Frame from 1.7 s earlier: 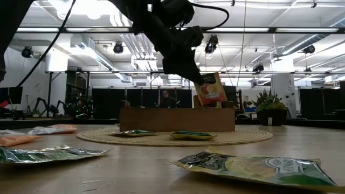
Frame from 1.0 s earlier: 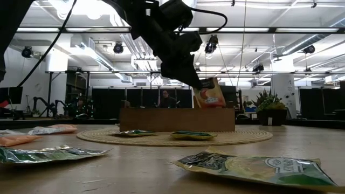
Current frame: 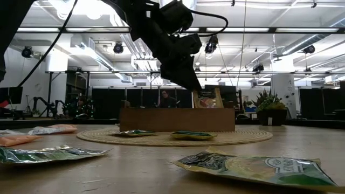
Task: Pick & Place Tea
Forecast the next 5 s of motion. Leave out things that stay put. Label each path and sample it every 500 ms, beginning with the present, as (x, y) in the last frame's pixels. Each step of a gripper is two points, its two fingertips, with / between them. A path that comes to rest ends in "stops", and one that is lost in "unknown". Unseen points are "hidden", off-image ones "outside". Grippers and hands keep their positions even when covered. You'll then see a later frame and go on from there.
robot's left gripper: (197, 90)/(198, 88) (200, 81)/(201, 78) (206, 70)/(206, 70) (214, 92)/(214, 92) (210, 102)/(210, 102) (214, 74)/(214, 74) (188, 42)/(188, 42) (152, 35)/(152, 34) (144, 36)/(144, 30) (143, 34)/(143, 26) (143, 33)/(143, 25)
robot's right gripper: outside outside outside outside outside outside outside outside outside/(203, 14) (205, 3)/(202, 26) (196, 69)/(195, 80)

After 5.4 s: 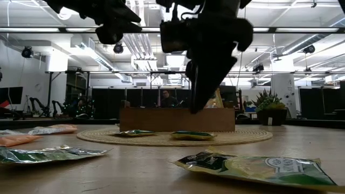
green and yellow tea packet: (194, 135) (194, 135) (192, 131) (175, 94) (168, 77) (175, 96) (175, 101) (175, 105) (176, 111) (176, 113) (176, 114)
robot's left gripper: (140, 27)/(140, 19) (140, 26)/(139, 18) (140, 26)/(139, 18) (140, 26)/(139, 18) (139, 21)/(138, 13) (135, 13)/(134, 5) stops
robot's right gripper: (196, 109)/(192, 112) (191, 137)/(189, 135) (192, 142)/(191, 141) (176, 106)/(176, 106) (168, 76)/(168, 76) (174, 95)/(174, 95) (174, 98)/(174, 98) (174, 101)/(174, 101) (175, 107)/(175, 104) (175, 105)/(174, 100) (172, 80)/(173, 77)

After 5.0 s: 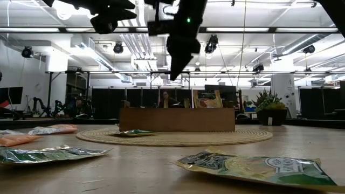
green and yellow tea packet: (254, 169) (254, 169) (254, 169) (254, 169) (254, 169) (254, 169) (254, 169) (254, 169) (247, 167) (231, 163) (193, 105)
robot's left gripper: (135, 13)/(134, 5) (135, 14)/(134, 6) (132, 10)/(130, 2) (125, 18)/(123, 10) (125, 17)/(123, 10) (125, 18)/(123, 10) (121, 25)/(119, 18) stops
robot's right gripper: (172, 80)/(173, 77) (166, 48)/(166, 52) (149, 41)/(146, 45) (176, 44)/(168, 52) (208, 7)/(185, 20) (216, 78)/(180, 84) (278, 85)/(206, 95) (257, 137)/(193, 134) (233, 164)/(183, 154) (218, 172)/(202, 168) (181, 104)/(181, 104)

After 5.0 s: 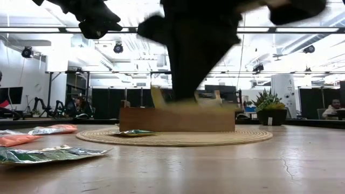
green and yellow tea packet: (193, 105) (173, 72) (168, 79) (170, 85) (172, 91) (175, 97) (176, 105) (176, 107) (176, 112) stops
robot's left gripper: (121, 26)/(119, 19) (120, 22)/(119, 15) (117, 8)/(115, 1) stops
robot's right gripper: (181, 104)/(181, 104) (171, 73)/(171, 73) (169, 76)/(169, 76) (176, 93)/(176, 93) (172, 88)/(172, 88) (174, 88)/(174, 88) (175, 93)/(175, 93) (174, 98)/(175, 96) (175, 99)/(176, 93) (175, 68)/(177, 67) (179, 55)/(184, 59)

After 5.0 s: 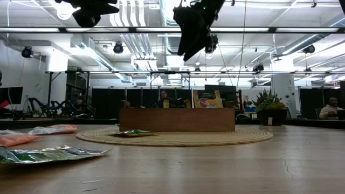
robot's left gripper: (118, 8)/(117, 1) (119, 11)/(118, 4) (119, 12)/(118, 5) (120, 15)/(120, 8) (121, 19)/(122, 13) stops
robot's right gripper: (179, 55)/(184, 59) (186, 67)/(189, 70) (186, 90)/(187, 91) (186, 99)/(187, 99) (184, 110)/(185, 110) (178, 110)/(180, 111) (183, 116)/(184, 116) (187, 120)/(187, 121) (185, 123)/(186, 122) (187, 126)/(187, 125) (187, 120)/(187, 120)

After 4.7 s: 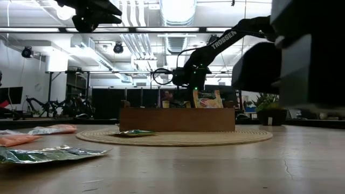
green and yellow tea packet: hidden hidden hidden (166, 78) (164, 67) (164, 61) (172, 68) (173, 83) (174, 95) (176, 102) (178, 107)
robot's left gripper: (121, 19)/(122, 13) (121, 19)/(122, 13) (121, 19)/(122, 12) (117, 15)/(117, 8) (112, 11)/(112, 4) (109, 8)/(109, 2) (107, 6)/outside stops
robot's right gripper: (188, 126)/(188, 126) (184, 112)/(184, 112) (176, 92)/(176, 92) (167, 75)/(167, 75) (167, 66)/(167, 66) (170, 57)/(170, 57) (178, 61)/(178, 61) (178, 76)/(178, 76) (181, 88)/(181, 88) (180, 93)/(180, 93) (181, 98)/(181, 97)

